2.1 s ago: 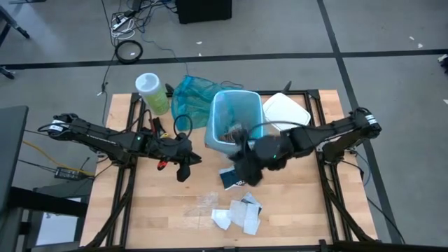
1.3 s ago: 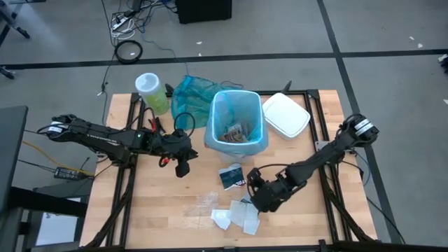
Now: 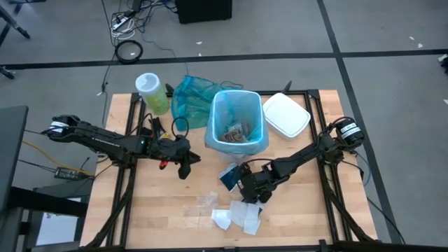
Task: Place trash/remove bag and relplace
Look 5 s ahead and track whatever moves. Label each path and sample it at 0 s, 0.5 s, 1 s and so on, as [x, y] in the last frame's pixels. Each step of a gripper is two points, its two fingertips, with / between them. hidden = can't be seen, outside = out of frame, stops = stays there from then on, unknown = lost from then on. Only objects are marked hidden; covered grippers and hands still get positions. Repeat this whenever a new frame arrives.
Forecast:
robot's left gripper: [200, 158]/[201, 160] [200, 156]/[201, 159] [201, 156]/[201, 158] [198, 163]/[199, 164] [213, 163]/[213, 164] [223, 166]/[224, 168] [222, 160]/[223, 162] [224, 166]/[225, 168] [225, 166]/[225, 168] [225, 170]/[226, 172] [224, 173]/[225, 175]
robot's right gripper: [239, 186]/[242, 178] [237, 176]/[240, 168] [237, 168]/[238, 166] [229, 180]/[230, 176] [235, 184]/[238, 176] [249, 186]/[253, 177] [254, 192]/[256, 182] [258, 194]/[261, 184] stops

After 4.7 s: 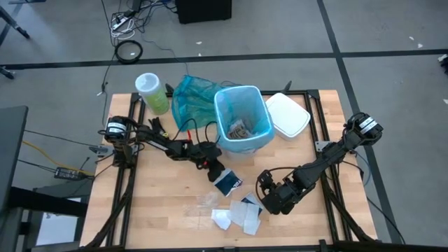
dark teal wrapper with silver edge: [227, 182] [228, 186] [229, 189] [225, 189] [217, 180] [229, 155] [240, 130] stops
robot's left gripper: [224, 168]/[225, 170] [224, 173]/[225, 175] [224, 178]/[224, 179] [222, 176]/[222, 176] [207, 170]/[207, 170] [212, 107]/[212, 107] [224, 110]/[225, 114] [201, 95]/[200, 101] [178, 110]/[177, 116] [176, 123]/[176, 128] [175, 122]/[175, 127]
robot's right gripper: [258, 195]/[261, 185] [259, 194]/[262, 184] [259, 193]/[262, 183] [261, 191]/[265, 181] [266, 189]/[271, 181] [266, 186]/[272, 178] [268, 185]/[273, 176] [259, 185]/[263, 175] [245, 198]/[246, 187] [242, 199]/[245, 189] [241, 203]/[244, 193]

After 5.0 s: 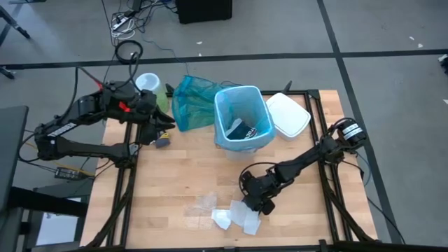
dark and silver torn wrapper: [250, 205] [250, 205] [238, 198] [237, 180] [241, 155] [245, 129] stops
large white paper piece: [245, 216] [245, 216] [240, 205] [239, 195] [241, 185] [243, 176] stops
robot's left gripper: [175, 122]/[175, 127] [175, 121]/[176, 126] [175, 118]/[176, 123] [175, 118]/[176, 123] [175, 115]/[176, 120] [176, 112]/[178, 117] [180, 112]/[181, 117] [180, 115]/[181, 120] stops
robot's right gripper: [241, 203]/[244, 193] [246, 200]/[247, 196] [244, 192]/[244, 192] [246, 163]/[246, 163] [247, 148]/[247, 148] [245, 126]/[245, 126] [252, 111]/[254, 107] [255, 167]/[255, 155] [258, 185]/[262, 177] [243, 182]/[247, 175] [246, 185]/[247, 184]

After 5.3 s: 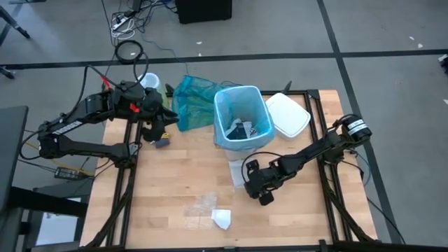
dark and silver torn wrapper: [243, 130] [243, 130] [243, 130] [242, 129] [240, 123] [239, 122] [239, 122] [239, 122] [239, 122] [239, 122] hidden
large white paper piece: [242, 174] [240, 176] [240, 176] [240, 176] [240, 175] [241, 173] [237, 176] [235, 161] [241, 132] [241, 117] [238, 120]
robot's left gripper: [178, 116]/[179, 121] [178, 116]/[179, 121] [177, 116]/[179, 121] [177, 116]/[179, 121] [177, 115]/[178, 120] [177, 115]/[178, 120] [177, 115]/[178, 120] [177, 115]/[178, 120] [177, 115]/[179, 120] [199, 140]/[198, 145] [215, 180]/[213, 185]
robot's right gripper: [245, 185]/[245, 185] [243, 174]/[243, 174] [249, 181]/[253, 174] [246, 170]/[251, 165] [241, 161]/[246, 157] [241, 171]/[244, 168] [237, 171]/[237, 171] [238, 165]/[238, 165] [253, 96]/[253, 96] [251, 105]/[253, 99] [293, 116]/[288, 104]

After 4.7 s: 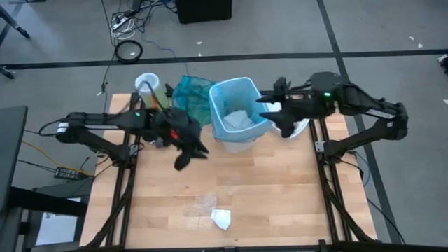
robot's left gripper: [209, 154]/[208, 160] [225, 185]/[223, 191] [232, 182]/[231, 188] [231, 181]/[231, 186] [229, 184]/[229, 184] [239, 175]/[239, 175] [243, 132]/[243, 132] [237, 116]/[237, 118] [236, 109]/[235, 116] [196, 162]/[195, 167] [190, 204]/[190, 208]
robot's right gripper: [259, 111]/[261, 100] [311, 116]/[304, 103] [321, 116]/[313, 103] [325, 122]/[315, 109] [333, 120]/[321, 107] [335, 126]/[323, 113] [330, 138]/[318, 125] [319, 142]/[307, 130] [308, 149]/[296, 136] [295, 164]/[286, 151] [282, 169]/[277, 156]

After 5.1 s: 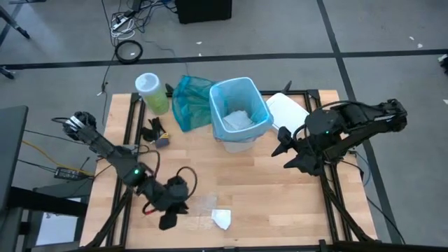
clear plastic wrapper: [202, 205] [202, 205] [202, 205] [203, 205] [204, 205] [204, 205] [204, 205] [205, 205] [206, 204] [209, 198] [211, 186]
robot's left gripper: [188, 209]/[187, 213] [189, 208]/[190, 212] [192, 212]/[193, 215] [190, 216]/[190, 218] [193, 213]/[193, 213] [197, 216]/[197, 217] [194, 215]/[194, 219] [194, 211]/[194, 215] [193, 217]/[193, 217] [200, 209]/[200, 209] [206, 180]/[206, 180]
robot's right gripper: [281, 169]/[276, 156] [278, 165]/[274, 152] [276, 162]/[273, 149] [277, 164]/[274, 151] [276, 161]/[273, 150] [277, 161]/[274, 149] [277, 160]/[274, 145] [274, 154]/[272, 140] [273, 151]/[272, 137] stops

